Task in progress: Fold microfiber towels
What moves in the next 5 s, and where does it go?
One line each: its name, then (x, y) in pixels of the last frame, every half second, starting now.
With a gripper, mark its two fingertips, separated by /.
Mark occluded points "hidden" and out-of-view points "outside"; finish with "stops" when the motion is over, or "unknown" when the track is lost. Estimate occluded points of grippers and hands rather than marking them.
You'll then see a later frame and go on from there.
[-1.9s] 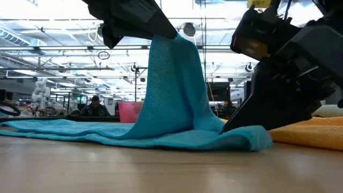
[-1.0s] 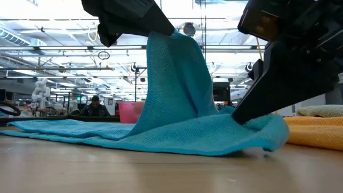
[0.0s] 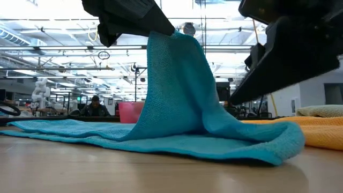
blue microfiber towel: (177, 113) (177, 113) (173, 113) (176, 113) (180, 122) (184, 126) (155, 124) (95, 129) (79, 136) stops
robot's left gripper: (170, 36)/(171, 33) (171, 37)/(173, 34) (171, 38)/(173, 35) (172, 55)/(173, 52) (178, 57)/(180, 50) (129, 118)/(126, 124) (97, 155)/(97, 160) (11, 140)/(6, 143) outside (37, 123)/(35, 123) (50, 137)/(48, 138)
robot's right gripper: (236, 98)/(234, 100) (235, 112)/(229, 116) (230, 132)/(230, 132) (243, 109)/(243, 109) (289, 80)/(289, 80) (305, 104)/(305, 104) (244, 86)/(244, 86) (231, 81)/(230, 82) (185, 85)/(184, 91) (123, 125)/(129, 119) (116, 143)/(121, 136)

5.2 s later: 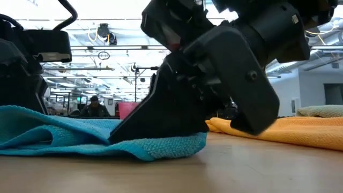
blue microfiber towel: (80, 136) (80, 137) (83, 138) (88, 137) (92, 135) (96, 133) (105, 130) (104, 134) (102, 138) stops
robot's left gripper: (49, 137)/(48, 139) (51, 137)/(49, 138) (50, 136)/(48, 138) (50, 136)/(48, 138) (50, 136)/(48, 138) (50, 136)/(48, 138) (51, 136)/(48, 138) (55, 130)/(51, 132) (57, 84)/(53, 83) (13, 97)/outside (8, 111)/outside
robot's right gripper: (113, 142)/(116, 137) (116, 146)/(116, 145) (112, 131)/(113, 130) (112, 123)/(112, 123) (116, 125)/(116, 125) (160, 98)/(160, 98) (191, 92)/(191, 92) (200, 95)/(195, 95) (202, 97)/(193, 100) (194, 89)/(184, 91) (186, 81)/(176, 83)

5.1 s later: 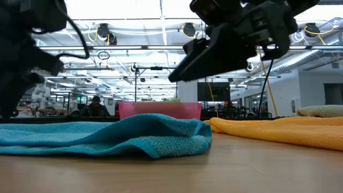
blue microfiber towel: (102, 138) (102, 138) (96, 134) (96, 133) (96, 133) (98, 133) (102, 133) (103, 131) (101, 127) (111, 125) (120, 123)
robot's left gripper: (3, 117)/outside outside (1, 105)/(0, 105) (6, 102)/(5, 102) (8, 102)/(8, 102) (27, 87)/(27, 87) outside (9, 113)/outside (32, 110)/(11, 114) (42, 111)/(13, 115) (26, 125)/(24, 126)
robot's right gripper: (181, 78)/(172, 79) (141, 40)/(139, 47) (64, 74)/(73, 84) (38, 82)/(48, 95) (41, 89)/(50, 100) (40, 92)/(42, 93) (58, 99)/(58, 99) (55, 91)/(55, 91) (52, 75)/(52, 75) (50, 72)/(50, 72) (63, 73)/(63, 73)

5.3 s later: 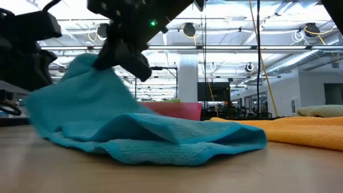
blue microfiber towel: (126, 122) (150, 105) (151, 107) (151, 108) (152, 110) (156, 117) (160, 123) (162, 126) (162, 126) (159, 118) (162, 103)
robot's left gripper: (57, 100)/(56, 100) (73, 84)/(72, 87) (85, 85)/(83, 86) (98, 103)/(101, 106) (103, 106)/(104, 107) (100, 117)/(100, 117) (105, 119)/(105, 120) (104, 120)/(104, 120) (104, 121)/(104, 121) (110, 106)/(110, 106) (118, 56)/(118, 56)
robot's right gripper: (96, 68)/(96, 68) (128, 51)/(128, 51) (133, 54)/(133, 54) (134, 56)/(134, 56) (135, 61)/(135, 61) (143, 94)/(143, 94) (130, 89)/(133, 80) (113, 104)/(119, 91) (118, 115)/(121, 106) (136, 83)/(136, 83) (173, 54)/(173, 54)

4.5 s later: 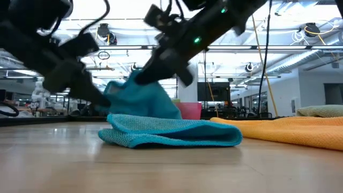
blue microfiber towel: (159, 118) (162, 103) (163, 104) (163, 105) (163, 110) (162, 131) (162, 131) (162, 128) (164, 119) (168, 111) (171, 107)
robot's left gripper: (110, 106)/(110, 106) (118, 56)/(118, 56) (116, 60)/(116, 59) (108, 70)/(107, 70) (106, 82)/(101, 75) (129, 73)/(130, 65) (130, 123)/(131, 121) (131, 130)/(130, 130) (135, 80)/(135, 80) (121, 44)/(121, 43) (132, 68)/(132, 68)
robot's right gripper: (136, 83)/(136, 83) (173, 54)/(173, 54) (184, 59)/(184, 59) (194, 73)/(193, 73) (217, 97)/(209, 100) (221, 93)/(213, 97) (184, 108)/(186, 113) (184, 127)/(185, 132) (180, 90)/(180, 90) (190, 68)/(190, 68) (185, 64)/(185, 64)

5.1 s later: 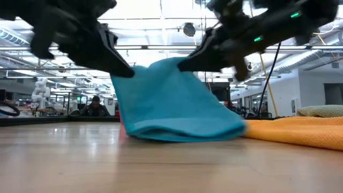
blue microfiber towel: (171, 106) (156, 106) (164, 113) (170, 120) (168, 120) (161, 120) (155, 89) (155, 72) (156, 76) (157, 84) (158, 91)
robot's left gripper: (133, 74)/(133, 74) (132, 82)/(131, 82) (146, 94)/(144, 90) (146, 82)/(153, 72) (139, 132)/(150, 121) (144, 137)/(144, 136) (144, 76)/(144, 76) (150, 60)/(150, 60) (157, 81)/(157, 81) (154, 94)/(154, 94) (155, 90)/(153, 91)
robot's right gripper: (179, 67)/(179, 67) (180, 86)/(179, 86) (199, 111)/(195, 108) (214, 100)/(202, 98) (236, 105)/(218, 102) (216, 102)/(207, 96) (209, 78)/(205, 74) (207, 77)/(204, 72) (216, 88)/(213, 82) (215, 82)/(212, 76) (215, 83)/(212, 77)

